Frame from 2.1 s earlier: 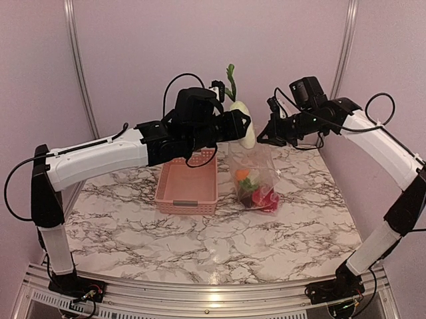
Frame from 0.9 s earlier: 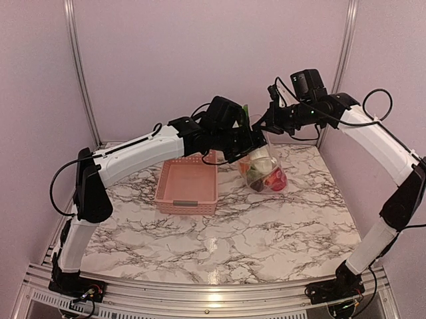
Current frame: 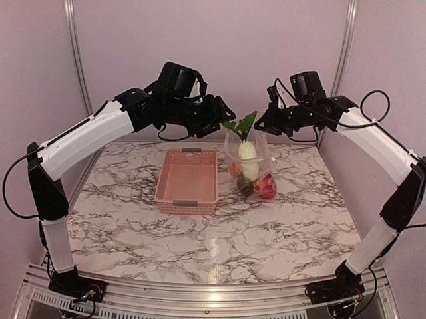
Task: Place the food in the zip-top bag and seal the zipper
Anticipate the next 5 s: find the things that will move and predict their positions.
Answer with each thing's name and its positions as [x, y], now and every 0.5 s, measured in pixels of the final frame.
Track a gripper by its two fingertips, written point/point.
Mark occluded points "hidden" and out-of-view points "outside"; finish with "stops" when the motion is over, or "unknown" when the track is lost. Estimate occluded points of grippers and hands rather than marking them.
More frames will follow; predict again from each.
white radish with green leaves: [247, 152] [247, 154] [246, 154] [247, 150] [260, 140] [259, 150] [259, 161] [255, 169] [251, 176] [233, 175] [237, 177]
clear zip-top bag: [251, 165] [251, 166] [250, 166] [249, 161] [260, 140] [256, 145] [261, 156] [260, 162] [258, 168] [243, 169] [244, 168]
orange toy fruit: [236, 169] [237, 169] [235, 169] [231, 164] [236, 147] [242, 153] hidden hidden hidden [221, 180] [223, 180]
dark purple toy vegetable: [245, 187] [245, 187] [242, 187] [239, 183] [248, 165] [246, 167] hidden hidden hidden [229, 195] [233, 195]
red-yellow toy apple: [261, 183] [261, 184] [259, 185] [257, 182] [271, 162] [268, 168] [275, 175] [275, 180] [275, 184] [251, 187] [253, 185]
red toy strawberry: [268, 190] [268, 191] [264, 192] [259, 190] [263, 173] [267, 177] [279, 182] [280, 185] [281, 188] [254, 199] [257, 196]
robot's left gripper: [220, 127]/[235, 117] [228, 152]/[231, 151] [221, 138]/[231, 132] [229, 149]/[230, 148] [253, 116]/[253, 116] [239, 126]/[239, 126] [252, 125]/[252, 125] [242, 137]/[244, 136] [238, 146]/[238, 146] [233, 140]/[241, 133] [207, 123]/[221, 121]
robot's right gripper: [254, 126]/[254, 126] [254, 126]/[254, 126] [256, 125]/[256, 125] [256, 126]/[256, 126] [261, 116]/[261, 116] [266, 113]/[266, 113] [256, 137]/[256, 137] [257, 120]/[257, 120] [250, 141]/[250, 141] [253, 134]/[253, 134] [254, 128]/[254, 128]

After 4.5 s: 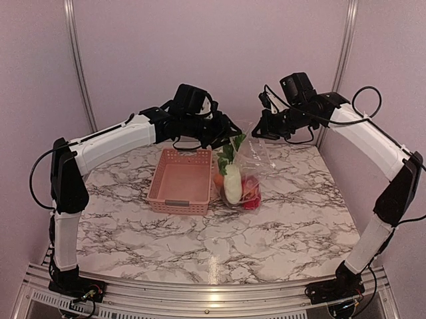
white radish with green leaves: [232, 175] [237, 177] [242, 182] [243, 195] [247, 201] [248, 202] [250, 201] [241, 209] [238, 213] [237, 212] [235, 208]
clear zip-top bag: [242, 169] [244, 168] [246, 170] [249, 180] [251, 183] [250, 185] [248, 190] [242, 199] [240, 204] [239, 202] [237, 199]
orange toy fruit: [221, 180] [223, 180] [224, 181] hidden [222, 201] [222, 203] [223, 214] [217, 222] [216, 228] stops
dark purple toy vegetable: [229, 195] [233, 195] [237, 197] [236, 209] [238, 213] [241, 215] [246, 218] [241, 228] [242, 232] [240, 231] [241, 228]
red-yellow toy apple: [249, 187] [254, 184] [257, 184] [254, 193] [257, 197] [258, 197] [259, 195] [255, 205] [252, 210] [251, 209] [251, 206]
red toy strawberry: [252, 200] [257, 196] [261, 194] [259, 203] [262, 205] [263, 205] [263, 207] [260, 223] [258, 230] stops
robot's left gripper: [233, 140]/[241, 133] [207, 123]/[221, 121] [231, 131]/[244, 166] [244, 165]/[248, 196] [250, 182]/[252, 200] [254, 189]/[255, 191] [261, 178]/[261, 178] [243, 182]/[243, 182] [240, 179]/[240, 179] [236, 174]/[236, 174] [233, 168]/[237, 175]
robot's right gripper: [253, 134]/[253, 134] [254, 128]/[254, 128] [252, 132]/[252, 132] [253, 144]/[253, 144] [253, 147]/[253, 147] [252, 148]/[252, 148] [269, 126]/[276, 129] [282, 164]/[284, 162] [268, 176]/[269, 173] [269, 169]/[270, 167] [267, 166]/[267, 166]

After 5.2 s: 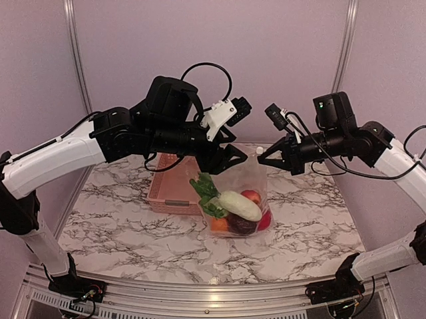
white radish with green leaves: [232, 203] [221, 209] [224, 214] [225, 218] [227, 218] [239, 215] [251, 207] [254, 203] stops
clear zip-top bag: [234, 196] [228, 207] [230, 212] [231, 214] [228, 212] [236, 207] [248, 199] [251, 194] stops
orange toy fruit: [219, 223] [210, 223] [214, 229] [216, 233] [219, 237] [230, 238] [240, 233] [242, 228] stops
dark purple toy vegetable: [242, 223] [226, 235] [231, 239] [235, 241] [239, 238] [252, 234] [263, 225] [265, 220] stops
red-yellow toy apple: [250, 199] [245, 216] [249, 219] [250, 220] [248, 213] [256, 208] [262, 199] [263, 195] stops
red toy strawberry: [262, 219] [250, 240] [256, 242] [260, 242] [262, 232] [272, 224] [276, 215] [276, 210] stops
robot's left gripper: [235, 140]/[246, 159] [244, 146]/[250, 157] [245, 150]/[252, 163] [248, 163]/[250, 169] [249, 166]/[249, 168] [246, 165]/[247, 167] [234, 169]/[235, 171] [221, 177]/[222, 179] [210, 184]/[211, 186] [203, 186]/[204, 187] [201, 183]/[201, 185]
robot's right gripper: [259, 160]/[259, 160] [250, 167]/[250, 167] [245, 176]/[245, 176] [249, 176]/[249, 176] [250, 174]/[250, 174] [261, 164]/[261, 164] [277, 153]/[277, 153] [283, 151]/[283, 151] [284, 149]/[284, 149] [282, 148]/[282, 148] [280, 146]/[280, 146]

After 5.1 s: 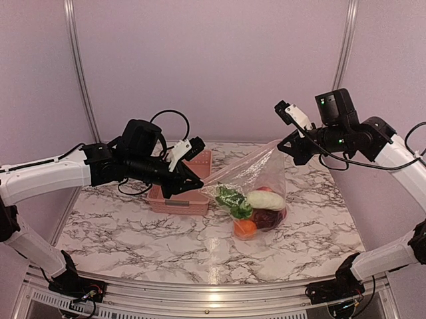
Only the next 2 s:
white radish with green leaves: [256, 200] [264, 186] [260, 181] [256, 209] [256, 231]
clear zip-top bag: [252, 191] [260, 178] [258, 175] [256, 200] [258, 220]
orange toy fruit: [245, 227] [256, 214] [248, 198] hidden [242, 193]
dark purple toy vegetable: [266, 217] [276, 203] [266, 196] hidden [266, 209]
red-yellow toy apple: [264, 195] [272, 182] [270, 174] [266, 180] [260, 184]
red toy strawberry: [278, 211] [287, 195] [279, 184] [274, 188] [278, 195]
robot's left gripper: [200, 183]/[201, 185] [208, 178]/[208, 180] [221, 144]/[223, 146] [204, 166]/[215, 176] [165, 126]/[190, 132]
robot's right gripper: [280, 146]/[280, 146] [280, 138]/[280, 138] [283, 117]/[283, 117] [290, 156]/[306, 147] [283, 130]/[306, 127]

